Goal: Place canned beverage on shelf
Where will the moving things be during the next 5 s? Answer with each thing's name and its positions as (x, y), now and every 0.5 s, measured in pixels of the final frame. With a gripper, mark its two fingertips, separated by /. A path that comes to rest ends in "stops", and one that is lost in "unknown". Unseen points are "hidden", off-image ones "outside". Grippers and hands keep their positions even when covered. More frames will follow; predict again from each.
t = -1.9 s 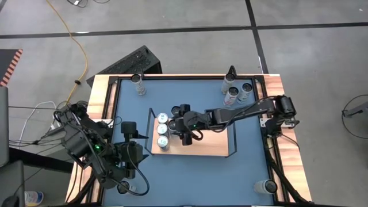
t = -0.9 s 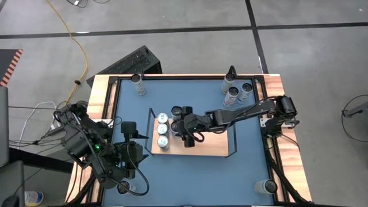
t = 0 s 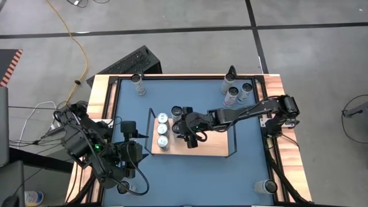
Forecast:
robot's left gripper: (149, 138)/(149, 154) (149, 138)/(149, 154) (149, 138)/(149, 154) (149, 138)/(149, 154) (149, 138)/(149, 154) (149, 138)/(149, 154) (149, 140)/(149, 155) (140, 151)/(141, 166) (141, 149)/(144, 164) stops
robot's right gripper: (177, 136)/(175, 124) (177, 137)/(175, 125) (177, 136)/(175, 124) (176, 137)/(174, 125) (176, 137)/(175, 125) (179, 138)/(177, 124) (192, 140)/(191, 127) (200, 137)/(199, 123) (229, 94)/(240, 85) (244, 85)/(257, 80) (240, 88)/(252, 84)

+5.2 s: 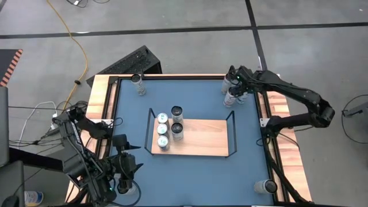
silver can with black top: (244, 93) (244, 94) (243, 94) (233, 90) (221, 93) (208, 120) hidden hidden hidden hidden hidden
robot's right gripper: (239, 90)/(251, 86) (241, 90)/(248, 88) (241, 90)/(248, 87) (247, 79)/(256, 77) (226, 88)/(232, 85) (209, 123)/(215, 117) (201, 132)/(207, 125) (201, 135)/(207, 129) (200, 133)/(208, 126) (197, 134)/(205, 127) (194, 136)/(203, 127)

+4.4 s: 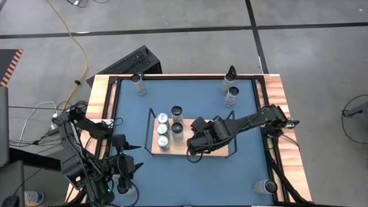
robot's right gripper: (197, 134)/(204, 127) (194, 136)/(203, 127) (195, 136)/(202, 125) (203, 149)/(198, 136) (200, 139)/(193, 128) stops

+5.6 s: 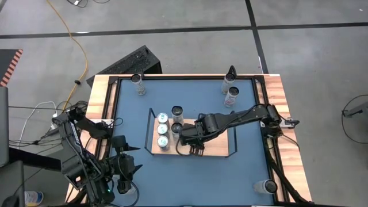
robot's right gripper: (195, 143)/(198, 132) (193, 147)/(196, 136) (187, 151)/(190, 139) (181, 149)/(183, 138) (187, 157)/(187, 146) (188, 150)/(189, 139) (182, 146)/(184, 136) (179, 148)/(180, 138) (180, 150)/(181, 138) (181, 150)/(183, 138) (186, 155)/(182, 141)

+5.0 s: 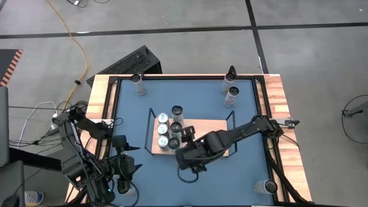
robot's right gripper: (186, 155)/(182, 141) (176, 152)/(169, 140) (176, 154)/(168, 143) (176, 154)/(168, 143) (177, 152)/(170, 141) (175, 149)/(171, 137) (174, 149)/(172, 136) (173, 148)/(174, 135) (173, 148)/(175, 137) (174, 144)/(178, 134) (174, 143)/(178, 133)

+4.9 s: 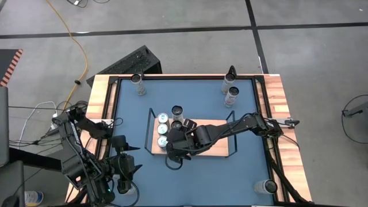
robot's right gripper: (173, 143)/(178, 134) (174, 144)/(178, 134) (171, 147)/(175, 137) (173, 146)/(178, 136) (177, 143)/(181, 133) (174, 146)/(179, 136) (174, 146)/(178, 136) (172, 148)/(178, 135) (181, 146)/(186, 133) (190, 145)/(195, 134) (189, 145)/(194, 135)

